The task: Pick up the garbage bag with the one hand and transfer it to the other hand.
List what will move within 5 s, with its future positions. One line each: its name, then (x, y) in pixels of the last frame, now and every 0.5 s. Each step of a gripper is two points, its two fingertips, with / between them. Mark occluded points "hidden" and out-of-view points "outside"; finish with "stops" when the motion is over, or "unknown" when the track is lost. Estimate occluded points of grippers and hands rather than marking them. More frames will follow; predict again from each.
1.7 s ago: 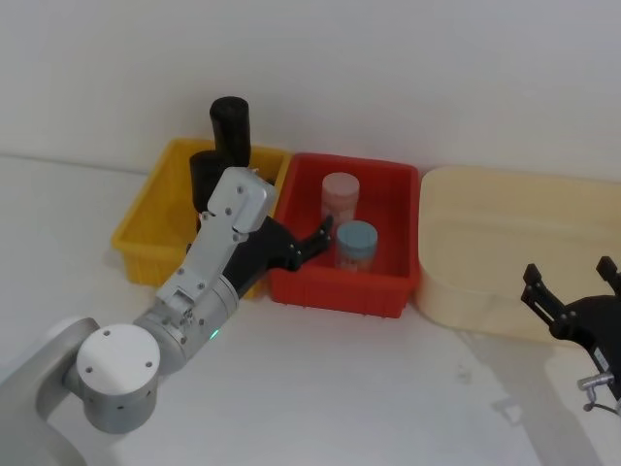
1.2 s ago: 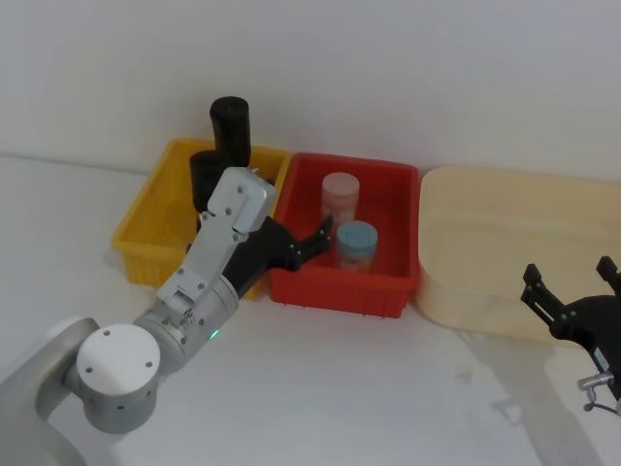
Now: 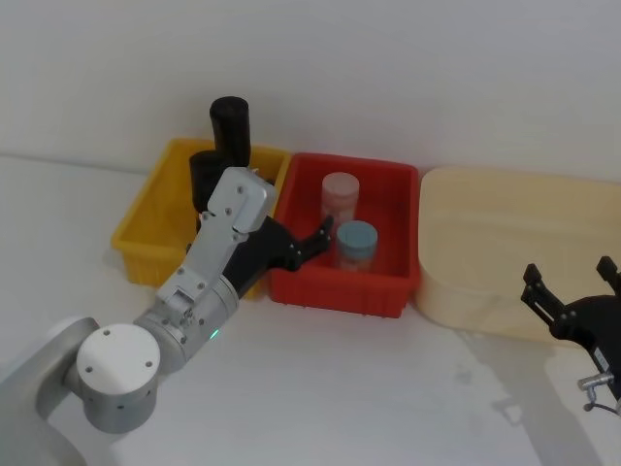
left gripper: (269, 183)/(328, 223) (206, 164)/(266, 206) (143, 145)/(203, 189) (117, 144)/(175, 182) (115, 154)/(169, 182) (145, 151)/(194, 179) (176, 145)/(219, 176) (187, 148)/(231, 177) (199, 151)/(244, 178) stops
right gripper: (531, 273)/(605, 265) (483, 243)/(551, 232) (435, 213)/(497, 199) (406, 195)/(464, 181) (390, 184)/(444, 174) (392, 181)/(444, 172) (400, 180)/(450, 172) (410, 179)/(459, 172) (421, 178)/(469, 173) (398, 201)/(446, 189) (370, 228)/(419, 208)

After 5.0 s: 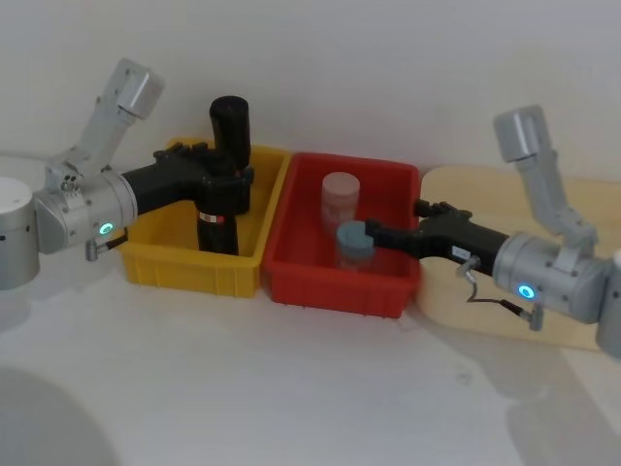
black garbage bag roll: (214, 205) (214, 205) (214, 205) (214, 205) (214, 205) (214, 205) (214, 205) (214, 205) (214, 205) (223, 170) (254, 107)
blue-lidded toothpick jar: (356, 249) (356, 249) (356, 249) (356, 249) (355, 250) (349, 251) (349, 251) (349, 251) (349, 251) (357, 219) (398, 164)
left gripper: (203, 151)/(248, 177) (203, 151)/(249, 177) (204, 150)/(249, 177) (204, 150)/(249, 177) (205, 151)/(249, 176) (215, 153)/(244, 173) (223, 154)/(239, 170) (224, 155)/(238, 170) (224, 155)/(237, 170) (229, 113)/(241, 129) (261, 39)/(271, 54)
right gripper: (370, 228)/(419, 208) (349, 236)/(398, 212) (331, 243)/(380, 215) (326, 247)/(372, 220) (325, 251)/(365, 227) (328, 251)/(354, 231) (328, 251)/(354, 231) (328, 251)/(354, 231) (328, 251)/(354, 231) (337, 213)/(367, 192) (379, 152)/(416, 130)

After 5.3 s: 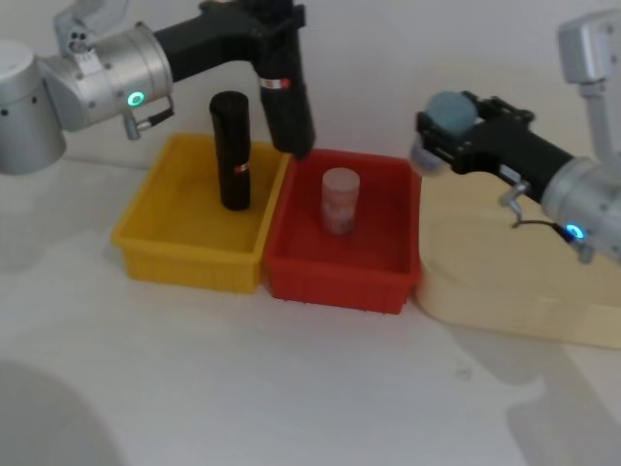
black garbage bag roll: (283, 74) (367, 94) (441, 99) (466, 98) (473, 100) (475, 100) (475, 100) (475, 100) (475, 100) stops
blue-lidded toothpick jar: (441, 133) (520, 166) (555, 181) (515, 243) stops
left gripper: (292, 1)/(302, 16) (379, 18)/(389, 33) (458, 25)/(468, 39) (486, 26)/(496, 40) (495, 29)/(504, 43) stops
right gripper: (421, 121)/(464, 98) (498, 153)/(542, 134) (535, 167)/(579, 151) (537, 173)/(600, 156) (512, 172)/(574, 150) (477, 170)/(533, 134) (467, 150)/(528, 117) (457, 134)/(520, 109) (444, 122)/(505, 101) (430, 116)/(490, 97) (426, 111)/(483, 94)

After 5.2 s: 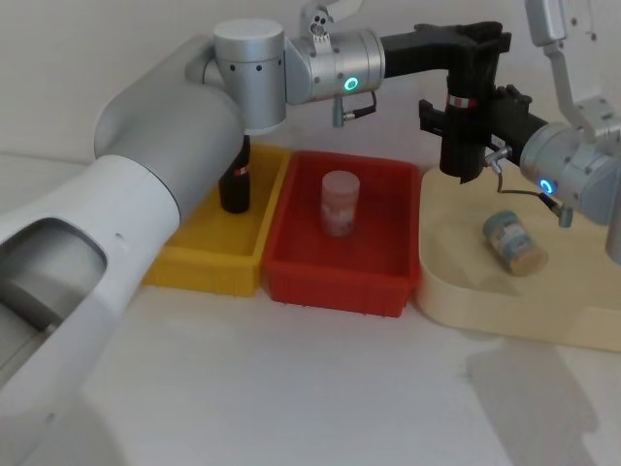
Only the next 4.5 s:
black garbage bag roll: (471, 101) (463, 103) (462, 103) (462, 102) (483, 109) (552, 161) (595, 260) (608, 292) stops
left gripper: (498, 29)/(507, 43) (498, 29)/(507, 43) (498, 29)/(507, 43) (492, 29)/(511, 43) (476, 28)/(520, 46) stops
right gripper: (424, 110)/(480, 92) (434, 105)/(465, 93) (433, 103)/(464, 93) (432, 102)/(463, 92) (455, 104)/(488, 94) (530, 110)/(569, 99) (558, 118)/(612, 105) (561, 122)/(619, 109) stops

